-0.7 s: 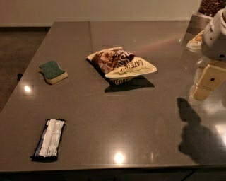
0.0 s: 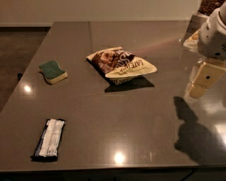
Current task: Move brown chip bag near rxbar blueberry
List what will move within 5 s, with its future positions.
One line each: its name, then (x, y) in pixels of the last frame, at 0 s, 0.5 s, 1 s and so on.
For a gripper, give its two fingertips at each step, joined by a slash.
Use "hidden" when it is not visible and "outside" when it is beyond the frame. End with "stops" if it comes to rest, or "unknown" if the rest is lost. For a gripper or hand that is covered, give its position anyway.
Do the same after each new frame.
brown chip bag: (119, 65) (119, 65) (119, 65) (119, 65) (119, 65) (120, 66) (119, 66) (121, 68) (125, 74) (124, 82) (115, 92)
robot gripper: (184, 45)/(189, 100) (166, 44)/(167, 95) (147, 44)/(144, 91) (133, 44)/(127, 87) (129, 48)/(124, 89) (128, 54)/(124, 89) (127, 63)/(124, 83) (127, 71)/(127, 77) (131, 71)/(131, 76) (130, 72)/(130, 77) (121, 76)/(120, 82)

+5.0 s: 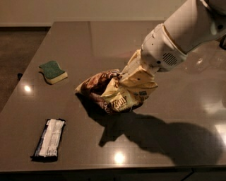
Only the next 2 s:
brown chip bag: (115, 92) (104, 99) (100, 103) (100, 112) (105, 130)
robot gripper: (121, 76)/(120, 82) (111, 81)/(110, 87) (106, 84)/(105, 91) (103, 80)/(106, 101) (102, 62)/(112, 124)

